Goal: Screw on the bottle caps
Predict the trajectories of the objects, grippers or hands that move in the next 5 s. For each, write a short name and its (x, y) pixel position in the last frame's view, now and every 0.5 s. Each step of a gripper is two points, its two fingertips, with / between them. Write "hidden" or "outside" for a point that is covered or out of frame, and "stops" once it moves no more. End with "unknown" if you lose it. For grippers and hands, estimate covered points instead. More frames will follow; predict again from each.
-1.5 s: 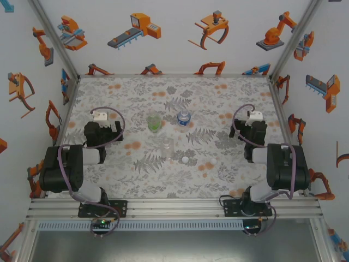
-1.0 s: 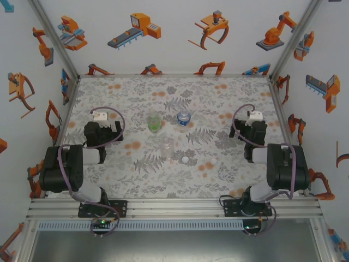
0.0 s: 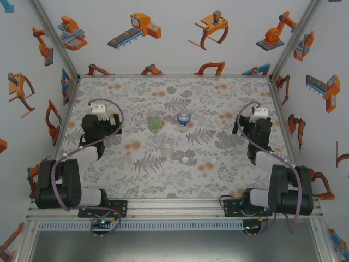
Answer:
blue-labeled plastic bottle: (184, 120) (184, 120) (184, 120) (184, 120) (184, 120) (185, 119) (188, 116) (191, 114) (191, 112) stops
robot's left gripper: (101, 116)/(119, 116) (100, 109)/(119, 107) (105, 115)/(123, 115) (96, 118)/(116, 117) (95, 118)/(115, 117) (105, 118)/(123, 119) (132, 102)/(145, 111) (171, 102)/(177, 120) (192, 108)/(194, 125) (197, 110)/(198, 124) (197, 111)/(198, 123)
robot's right gripper: (238, 116)/(257, 118) (226, 112)/(242, 110) (193, 117)/(206, 109) (178, 112)/(191, 105) (176, 114)/(186, 108) (179, 109)/(188, 104) (182, 110)/(191, 102) (186, 111)/(194, 102) (187, 107)/(194, 99) (188, 103)/(195, 98) (188, 102)/(196, 97)

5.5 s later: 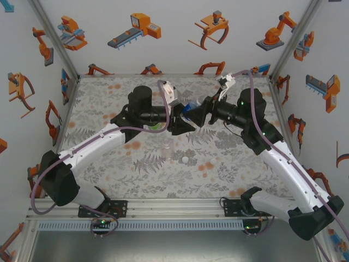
blue-labeled plastic bottle: (190, 110) (157, 100) (142, 106) (136, 110) (134, 109) stops
white bottle cap with blue top: (213, 161) (213, 161) (213, 161) (213, 161) (213, 161) (213, 161) (210, 155) (203, 143) (194, 134) stops
robot's left gripper: (194, 111)/(196, 122) (158, 97)/(163, 107) (143, 104)/(148, 113) (137, 108)/(144, 116) (131, 107)/(140, 114) stops
robot's right gripper: (189, 102)/(198, 96) (194, 103)/(205, 98) (198, 123)/(209, 122) (207, 143)/(217, 143) (210, 154)/(220, 155) (209, 153)/(216, 153) (209, 151)/(215, 152) (198, 131)/(203, 132) (191, 127)/(196, 126) stops

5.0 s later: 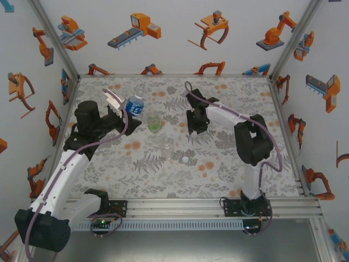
robot's right gripper: (189, 125)/(196, 125) (189, 125)/(196, 125) (189, 127)/(196, 127) (190, 128)/(193, 128) (186, 128)/(189, 129) (187, 128)/(191, 131) (193, 130)/(198, 132) (194, 126)/(200, 127) (191, 121)/(197, 122) (191, 120)/(195, 120) (186, 123)/(189, 125)

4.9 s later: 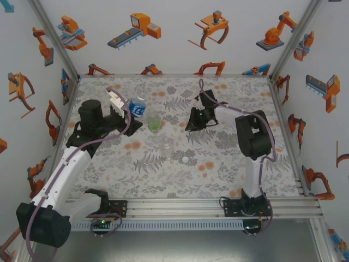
blue-labeled plastic bottle: (136, 110) (136, 110) (136, 110) (136, 111) (136, 111) (136, 111) (140, 109) (149, 108) (160, 113) (163, 125) (163, 127)
white bottle cap with blue top: (189, 131) (189, 132) (189, 133) (189, 133) (189, 133) (189, 133) hidden hidden hidden (191, 124) (187, 125)
robot's left gripper: (134, 109)/(142, 116) (134, 109)/(142, 116) (134, 109)/(142, 116) (134, 109)/(142, 116) (134, 109)/(142, 116) (135, 109)/(143, 116) (137, 110)/(145, 118) (149, 105)/(155, 116) (162, 109)/(165, 122) (166, 121)/(166, 134) (166, 122)/(166, 135)
robot's right gripper: (187, 122)/(190, 123) (195, 127)/(200, 130) (189, 121)/(197, 122) (185, 124)/(192, 123) (185, 124)/(191, 123) (185, 125)/(191, 125) (186, 123)/(191, 123) (188, 107)/(194, 105) (192, 111)/(197, 106) (186, 121)/(189, 114) (180, 123)/(182, 116)

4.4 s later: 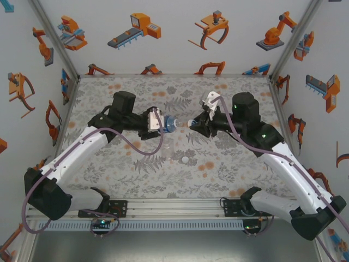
blue-labeled plastic bottle: (163, 125) (163, 126) (163, 128) (163, 129) (162, 131) (161, 133) (161, 130) stops
white bottle cap with blue top: (192, 123) (188, 125) (184, 126) (179, 128) (178, 130) (177, 131) (175, 128) (177, 128) (178, 128) stops
robot's left gripper: (166, 120)/(166, 133) (166, 122)/(166, 135) (166, 124)/(166, 137) (166, 125)/(165, 138) (165, 129)/(164, 143) (164, 130)/(164, 143) (163, 125)/(163, 138) (162, 126)/(163, 139) (166, 126)/(166, 139) stops
robot's right gripper: (188, 120)/(191, 113) (181, 122)/(184, 115) (177, 125)/(179, 118) (176, 126)/(177, 119) (174, 135)/(174, 127) (173, 132)/(174, 124) (175, 117)/(180, 116) (178, 117)/(182, 120) (178, 110)/(190, 113) (179, 127)/(184, 113) (177, 134)/(177, 121)

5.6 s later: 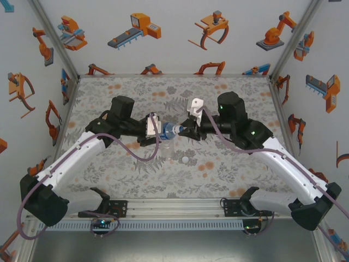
robot's right gripper: (175, 128)/(177, 121) (178, 115)/(181, 117) (177, 112)/(187, 116) (178, 122)/(184, 110) (177, 134)/(179, 122) (176, 130)/(177, 123) (180, 118)/(184, 118) (182, 116)/(188, 122) (189, 114)/(199, 110) (179, 132)/(182, 118) (176, 134)/(177, 123)

